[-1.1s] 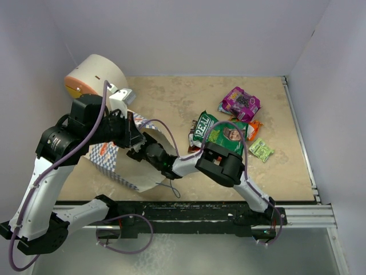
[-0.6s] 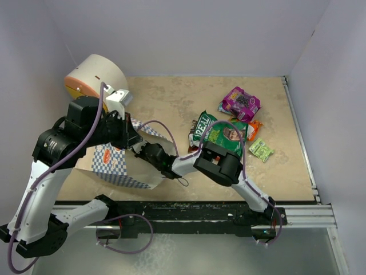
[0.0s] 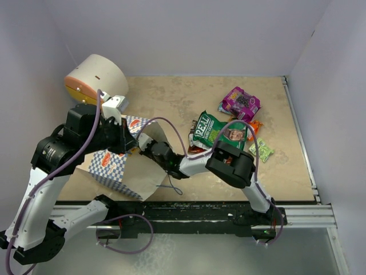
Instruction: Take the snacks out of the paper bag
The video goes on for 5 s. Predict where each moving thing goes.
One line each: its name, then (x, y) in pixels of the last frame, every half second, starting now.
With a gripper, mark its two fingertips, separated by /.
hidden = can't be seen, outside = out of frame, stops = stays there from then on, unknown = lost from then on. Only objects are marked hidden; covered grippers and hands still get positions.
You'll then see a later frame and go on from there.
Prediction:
blue checkered paper bag: (123, 158) (124, 158) (126, 154) (126, 152) (126, 152) (136, 149) (158, 140) (163, 136) (166, 134) stops
yellow candy packet: (129, 152) (140, 153) (160, 150) (202, 125) (226, 128) (234, 133) stops
robot's left gripper: (138, 143)/(138, 143) (141, 138)/(141, 138) (146, 132)/(146, 132) (141, 132)/(141, 132) (141, 134)/(141, 134) (151, 126)/(151, 126) (163, 98)/(163, 98) (141, 121)/(141, 121) (118, 117)/(139, 112) (92, 100)/(117, 97) (53, 82)/(82, 76)
robot's right gripper: (144, 141)/(144, 140) (152, 143)/(152, 143) (170, 146)/(171, 146) (217, 122)/(217, 122) (241, 132)/(241, 132) (239, 140)/(242, 141) (236, 116)/(256, 124) (241, 94)/(265, 100) (243, 83)/(269, 87) (256, 89)/(282, 93) (284, 76)/(312, 81)

